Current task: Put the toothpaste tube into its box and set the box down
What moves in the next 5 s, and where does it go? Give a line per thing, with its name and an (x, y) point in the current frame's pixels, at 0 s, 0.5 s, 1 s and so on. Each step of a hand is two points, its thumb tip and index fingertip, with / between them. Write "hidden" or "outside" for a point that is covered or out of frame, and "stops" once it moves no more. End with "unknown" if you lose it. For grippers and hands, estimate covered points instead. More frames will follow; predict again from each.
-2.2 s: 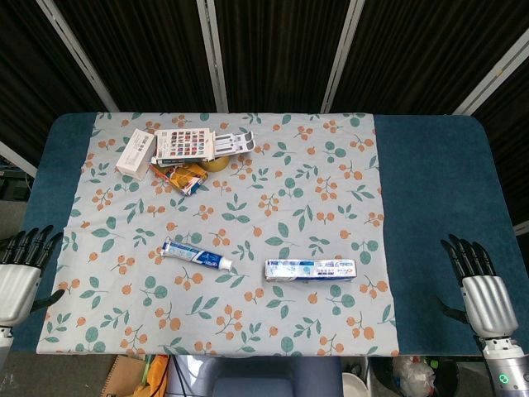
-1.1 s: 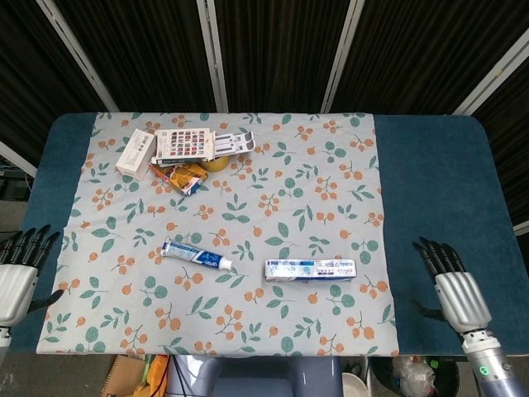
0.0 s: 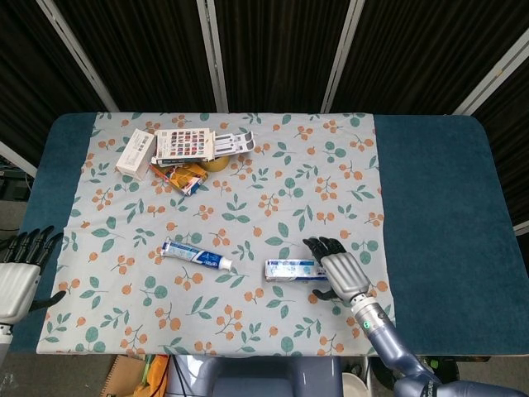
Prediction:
blue and white toothpaste box: (311, 270) (309, 271) (306, 272) (330, 269) (345, 263) (348, 261) (348, 261) (349, 259) (350, 260) (348, 264) (346, 268)
blue and white toothpaste tube: (196, 255) (196, 255) (196, 255) (196, 255) (196, 255) (196, 255) (196, 255) (194, 254) (190, 226) (208, 211) (239, 216)
left robot hand: (65, 292)/(63, 233) (67, 292)/(65, 233) (69, 292)/(67, 233) (77, 278)/(79, 222) (126, 259)/(138, 219) (155, 258)/(170, 227) (176, 263)/(193, 236) (177, 257)/(188, 240) (172, 229)/(184, 213) (189, 211)/(202, 194) (220, 213)/(236, 195)
right robot hand: (313, 291)/(303, 240) (310, 287)/(303, 248) (308, 285)/(306, 258) (332, 283)/(333, 256) (345, 277)/(346, 247) (346, 275)/(348, 245) (346, 274)/(349, 245) (348, 272)/(351, 243) (348, 274)/(351, 244) (346, 277)/(349, 248) (344, 281)/(347, 252)

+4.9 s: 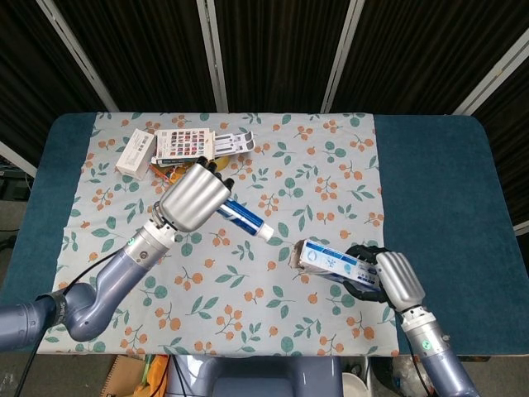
blue and white toothpaste box: (345, 268) (346, 268) (346, 268) (345, 268) (348, 270) (354, 265) (357, 259) (364, 246) (382, 223) (417, 205) (474, 183)
blue and white toothpaste tube: (234, 213) (257, 224) (278, 230) (301, 235) (319, 239) (325, 232) (330, 225) (345, 209) (369, 186) (412, 161) (492, 133)
left robot hand: (214, 210)/(230, 191) (240, 222)/(256, 203) (265, 230)/(280, 213) (289, 238)/(305, 223) (310, 247)/(326, 233) (330, 246)/(361, 198) (331, 246)/(367, 205) (298, 240)/(336, 197) (214, 233)/(246, 188) (110, 244)/(116, 195) (88, 276)/(84, 223)
right robot hand: (344, 281)/(346, 252) (344, 281)/(347, 252) (344, 282)/(347, 252) (344, 282)/(348, 252) (339, 279)/(350, 247) (345, 270)/(354, 238) (352, 262)/(361, 233) (363, 253)/(371, 225) (383, 237)/(396, 209) (416, 222)/(434, 196) (469, 203)/(494, 187)

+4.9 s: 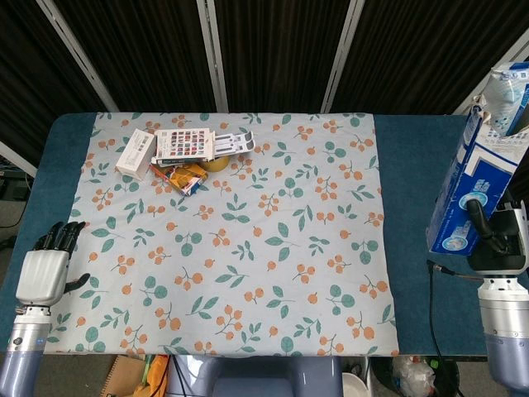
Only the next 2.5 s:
blue and white toothpaste box: (476, 184) (466, 182) (441, 194) (379, 241) (344, 272) (327, 270)
right robot hand: (471, 203)/(496, 189) (462, 204)/(488, 181) (438, 211)/(460, 184) (378, 251)/(389, 223) (340, 281)/(347, 255) (329, 280)/(331, 243)

